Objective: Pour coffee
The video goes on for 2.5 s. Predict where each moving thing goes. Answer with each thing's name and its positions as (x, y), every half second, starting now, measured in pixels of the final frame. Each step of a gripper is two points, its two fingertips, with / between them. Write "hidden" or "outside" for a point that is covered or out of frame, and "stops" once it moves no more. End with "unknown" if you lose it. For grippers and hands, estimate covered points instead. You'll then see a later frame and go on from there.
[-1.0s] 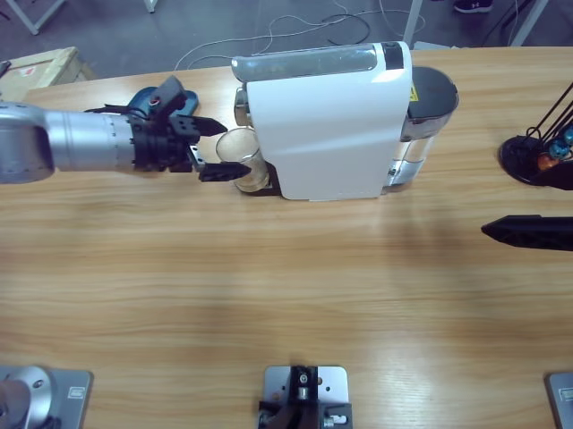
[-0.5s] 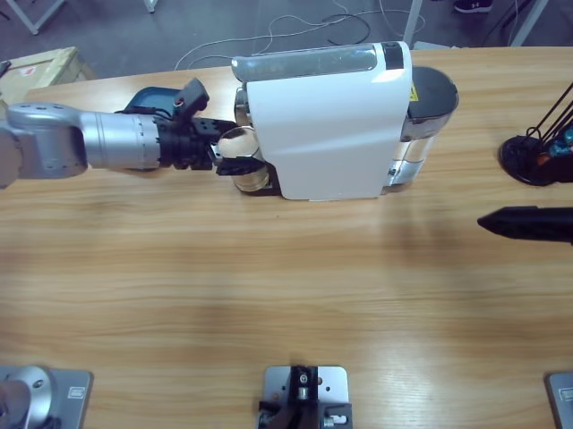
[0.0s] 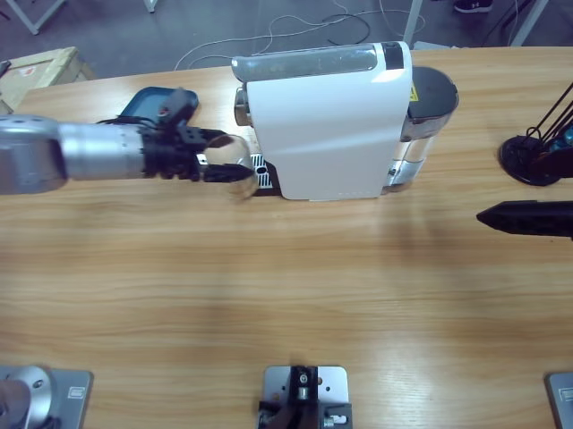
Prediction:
clear glass cup: (231, 166) (107, 97) (124, 110) (128, 113) stops
left gripper: (254, 173)/(234, 137) (126, 86)/(113, 80) (144, 97)/(131, 90) (145, 100)/(122, 92) (152, 137)/(118, 118) (158, 173)/(117, 143)
right gripper: (476, 216)/(527, 167) (506, 221)/(560, 166) (503, 219)/(555, 166) (503, 218)/(555, 166) (521, 223)/(564, 168) (538, 227)/(571, 172)

